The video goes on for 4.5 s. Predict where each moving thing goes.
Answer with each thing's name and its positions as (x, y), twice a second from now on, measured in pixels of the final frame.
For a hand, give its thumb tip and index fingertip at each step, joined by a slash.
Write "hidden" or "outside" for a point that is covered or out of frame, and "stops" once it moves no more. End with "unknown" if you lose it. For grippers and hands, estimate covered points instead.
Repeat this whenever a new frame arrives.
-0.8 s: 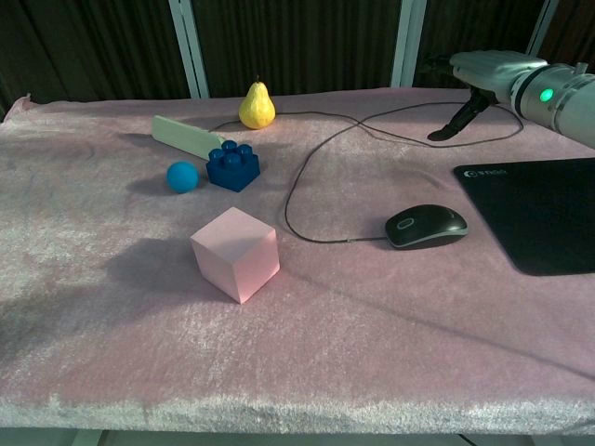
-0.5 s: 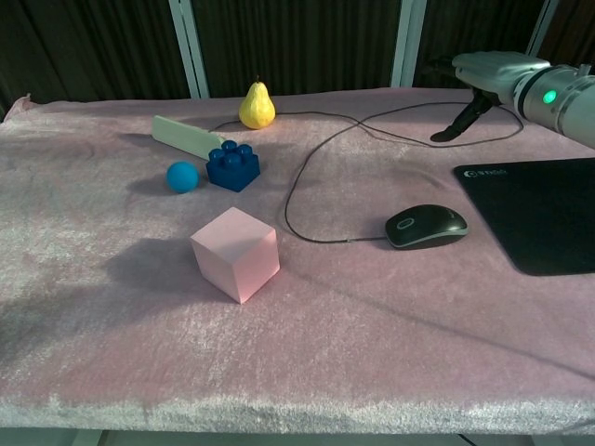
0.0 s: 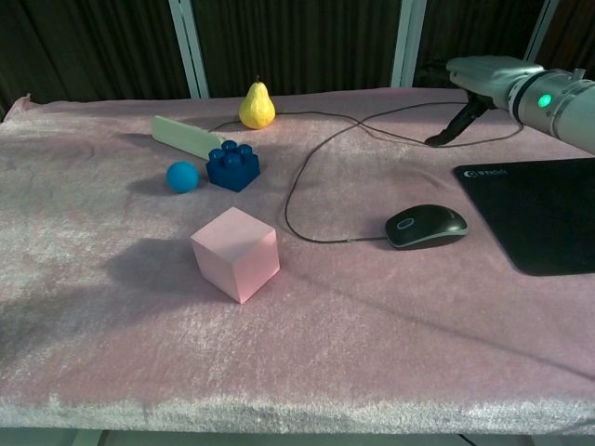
black wired computer mouse: (426, 227) (426, 227) (426, 227) (426, 227) (424, 221) (461, 198) (548, 188) (584, 190) stops
robot hand: (427, 143)/(415, 76) (458, 179)/(425, 100) (473, 219)/(426, 141) (463, 243)/(417, 177) (446, 240)/(419, 192) (477, 218)/(463, 178) (558, 209)/(550, 168) (593, 202)/(581, 151) (593, 193)/(571, 132) outside

